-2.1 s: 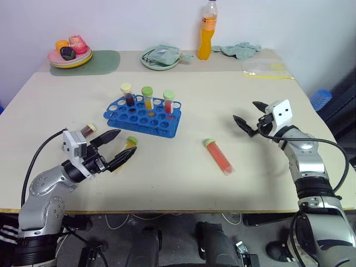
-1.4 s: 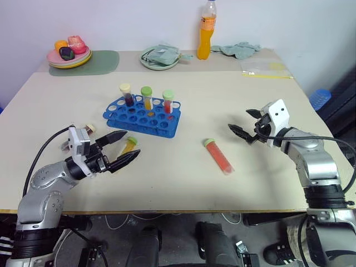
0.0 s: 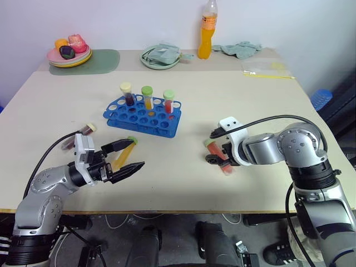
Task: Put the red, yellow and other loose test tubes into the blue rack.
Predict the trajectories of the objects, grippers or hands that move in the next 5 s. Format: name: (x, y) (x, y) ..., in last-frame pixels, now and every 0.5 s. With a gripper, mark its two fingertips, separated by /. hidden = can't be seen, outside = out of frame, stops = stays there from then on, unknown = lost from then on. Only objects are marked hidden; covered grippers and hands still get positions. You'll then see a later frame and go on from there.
red test tube with green cap: (219, 157) (211, 153) (196, 137) (167, 92) (153, 104) (160, 109) (158, 110) (150, 110) (145, 109) (146, 110) (148, 109)
yellow test tube with green cap: (125, 155) (125, 155) (124, 155) (119, 156) (118, 157) (117, 157) stops
dark brown test tube with cream cap: (78, 137) (78, 137) (76, 138) (72, 140) (70, 141) (69, 141) stops
left gripper: (134, 141)/(145, 162) (135, 139)/(147, 160) (134, 136)/(146, 157) (126, 132)/(140, 152) (116, 130)/(131, 148) (113, 128)/(130, 147) stops
right gripper: (206, 159)/(222, 146) (201, 156)/(214, 146) (190, 141)/(199, 133) (160, 95)/(172, 89) (145, 106)/(158, 101) (152, 110)/(164, 105) (151, 111)/(161, 106) (142, 112)/(153, 105) (137, 111)/(148, 104) (139, 111)/(149, 105) (141, 110)/(152, 104)

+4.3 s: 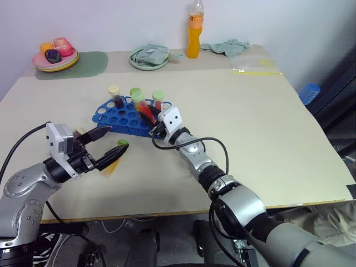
red test tube with green cap: (145, 110) (147, 109) (149, 108) (149, 108) (147, 108) (178, 119) (210, 144) (225, 160) stops
yellow test tube with green cap: (115, 158) (115, 158) (115, 158) (115, 158) (115, 158) (119, 157) (122, 155) (126, 154) (126, 154) (124, 155) (121, 156)
dark brown test tube with cream cap: (67, 142) (67, 142) (67, 142) (67, 142) (67, 142) (71, 140) (75, 139) (81, 136) (79, 137) (77, 138) (74, 140)
left gripper: (112, 126)/(129, 145) (113, 127)/(130, 145) (114, 128)/(131, 146) (114, 128)/(131, 146) (115, 127)/(131, 145) (119, 126)/(136, 144) (123, 125)/(140, 144) (127, 126)/(144, 145) (128, 126)/(145, 145) (129, 129)/(146, 147) (130, 131)/(147, 149)
right gripper: (138, 111)/(149, 105) (140, 110)/(151, 104) (142, 109)/(153, 104) (141, 109)/(153, 104) (139, 110)/(150, 104) (171, 123)/(181, 116) (203, 148)/(211, 140) (220, 163)/(229, 154) (222, 165)/(237, 152) stops

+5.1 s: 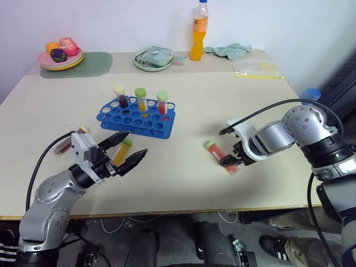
red test tube with green cap: (221, 158) (222, 158) (209, 139) (171, 108) (150, 101) (152, 110) (154, 113) (154, 113) (157, 120) stops
left gripper: (130, 131)/(147, 149) (129, 131)/(147, 149) (128, 131)/(146, 149) (128, 127)/(146, 144) (124, 121)/(142, 139) (112, 121)/(132, 138) (109, 120)/(130, 137) (110, 120)/(130, 136) (110, 120)/(131, 136) (97, 129)/(120, 142) (98, 133)/(115, 136)
right gripper: (220, 163)/(234, 149) (214, 161)/(227, 149) (204, 144)/(213, 137) (165, 114)/(176, 107) (143, 105)/(155, 99) (145, 113)/(156, 107) (148, 115)/(158, 109) (148, 116)/(158, 110) (145, 120)/(164, 105) (182, 133)/(197, 111) (160, 152)/(167, 121)

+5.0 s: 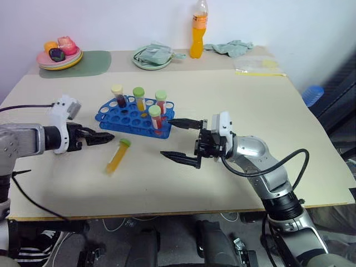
red test tube with green cap: (156, 120) (157, 120) (157, 120) (157, 120) (157, 120) (162, 119) stops
yellow test tube with green cap: (117, 157) (118, 157) (118, 156) (116, 155) (110, 150) (116, 105) (122, 93) (134, 101) (140, 107) (140, 110) (139, 112)
dark brown test tube with cream cap: hidden (70, 141) (71, 140) (71, 140) (71, 140) hidden (77, 138) stops
left gripper: (98, 133)/(115, 136) (115, 145)/(121, 150) (118, 148)/(123, 156) (116, 151)/(122, 158) (110, 149)/(113, 155) (113, 107)/(123, 112) (118, 95)/(131, 97) (128, 103)/(141, 105) (134, 108)/(146, 111) (135, 111)/(147, 114) (133, 115)/(147, 117)
right gripper: (160, 152)/(167, 121) (158, 159)/(165, 128) (159, 170)/(164, 137) (164, 178)/(166, 145) (169, 182)/(170, 149) (182, 177)/(186, 150) (181, 162)/(186, 135) (181, 160)/(187, 133) (181, 158)/(188, 132) stops

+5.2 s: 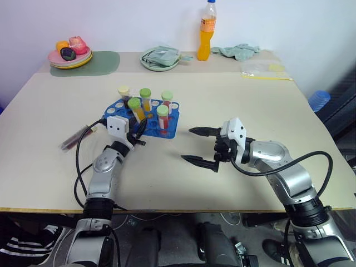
dark brown test tube with cream cap: (77, 138) (77, 138) (76, 138) (76, 138) (78, 137) (81, 138) (86, 130) (91, 113) (96, 97) (113, 101) (120, 104)
left gripper: (133, 116)/(146, 119) (105, 123)/(125, 130) (73, 130)/(90, 137) (64, 132)/(82, 140) (67, 135)/(84, 145) (79, 136)/(90, 143) (87, 125)/(94, 129) (89, 108)/(98, 111) (91, 91)/(103, 93) (107, 94)/(119, 97) (114, 98)/(125, 101)

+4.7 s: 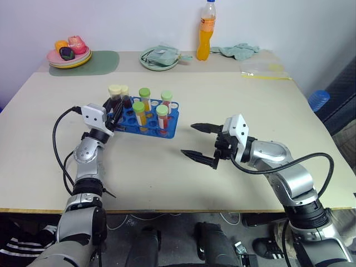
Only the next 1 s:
dark brown test tube with cream cap: (117, 104) (121, 103) (118, 112)
left gripper: (111, 97)/(123, 101) (115, 98)/(127, 101) (98, 102)/(121, 109)

